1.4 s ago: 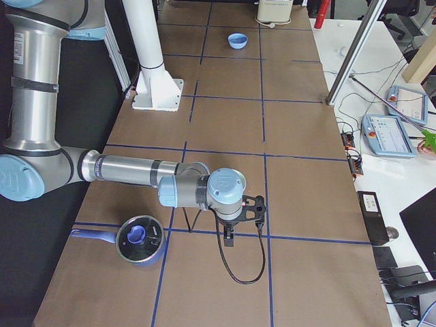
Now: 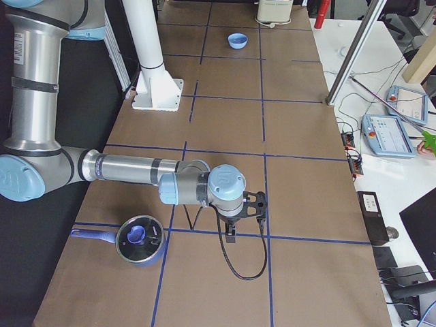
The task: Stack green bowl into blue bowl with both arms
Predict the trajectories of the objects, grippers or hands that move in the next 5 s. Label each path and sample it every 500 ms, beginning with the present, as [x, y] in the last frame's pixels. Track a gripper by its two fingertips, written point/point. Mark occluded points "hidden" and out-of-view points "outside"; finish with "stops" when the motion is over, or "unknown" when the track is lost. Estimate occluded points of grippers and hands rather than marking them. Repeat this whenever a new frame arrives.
blue bowl: [238, 41] [238, 41] [238, 41] [238, 41] [238, 41] [237, 41] [236, 41] [237, 56] [239, 75] [239, 85] [237, 90]
left gripper: [230, 243]/[230, 238] [231, 240]/[231, 235] [232, 237]/[232, 232] [233, 235]/[233, 231] [234, 235]/[234, 230] [234, 234]/[234, 230] [234, 234]/[234, 230] [234, 234]/[234, 230] [234, 234]/[234, 230] [235, 232]/[235, 227] [236, 225]/[236, 220]
right gripper: outside outside outside [240, 25]/[240, 21] [237, 37]/[236, 33] [235, 39]/[235, 34] [234, 38]/[234, 34] [234, 52]/[234, 49] [235, 70]/[235, 67] [235, 81]/[235, 78] [235, 85]/[235, 81]

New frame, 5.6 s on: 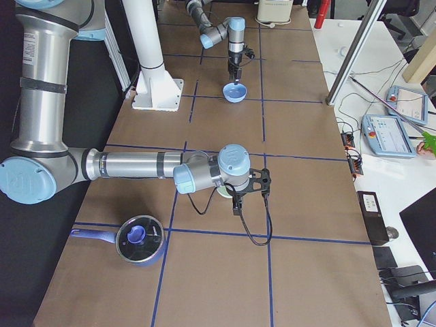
green bowl: [230, 184] [230, 184] [230, 184] [231, 182] [233, 172] [235, 142] [236, 112] [238, 82] [234, 84] [233, 86] [234, 88]
left gripper: [237, 215]/[237, 210] [235, 212]/[235, 206] [232, 210]/[233, 202] [229, 208]/[230, 198] [228, 197]/[229, 189] [230, 163]/[232, 156] [233, 129]/[234, 123] [235, 95]/[236, 91] [231, 95]/[232, 91] stops
right gripper: [236, 84]/[235, 80] [240, 62]/[239, 57] [243, 43]/[241, 38] [243, 36]/[241, 31] [243, 34]/[242, 30] [242, 30]/[242, 25] [242, 26]/[241, 21] [241, 21]/[241, 17] stops

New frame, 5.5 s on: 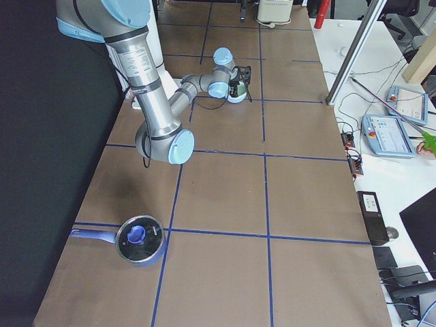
left gripper: [233, 97]/[234, 91] [247, 111]/[247, 105] [260, 124]/[259, 119] [263, 146]/[262, 141] [255, 178]/[253, 173] [246, 210]/[245, 205] [240, 231]/[239, 226] [238, 236]/[237, 231] [235, 241]/[235, 236] stops
right gripper: [243, 22]/[243, 18] [246, 18]/[245, 14] [248, 13]/[248, 9] [250, 10]/[249, 7] outside outside outside outside outside outside outside

